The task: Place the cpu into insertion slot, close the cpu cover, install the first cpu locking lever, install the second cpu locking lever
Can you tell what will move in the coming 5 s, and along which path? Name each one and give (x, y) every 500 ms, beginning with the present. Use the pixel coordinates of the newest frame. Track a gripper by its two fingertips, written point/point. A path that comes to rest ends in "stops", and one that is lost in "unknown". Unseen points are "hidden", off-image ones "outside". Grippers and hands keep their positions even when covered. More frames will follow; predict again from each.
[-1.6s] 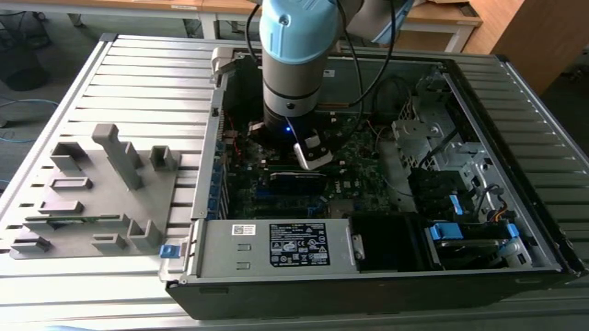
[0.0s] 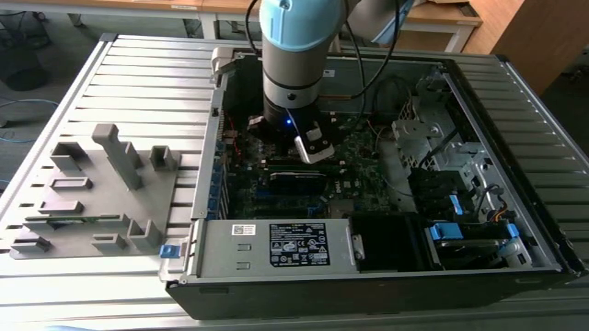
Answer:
gripper: (289, 152)/(288, 152) (289, 148)/(289, 148) (290, 147)/(290, 147) (295, 147)/(295, 147) (300, 147)/(300, 147) (303, 147)/(303, 147) (304, 145)/(304, 145) (305, 142)/(305, 142) (308, 140)/(308, 140) (311, 137)/(311, 137) (312, 136)/(312, 136)

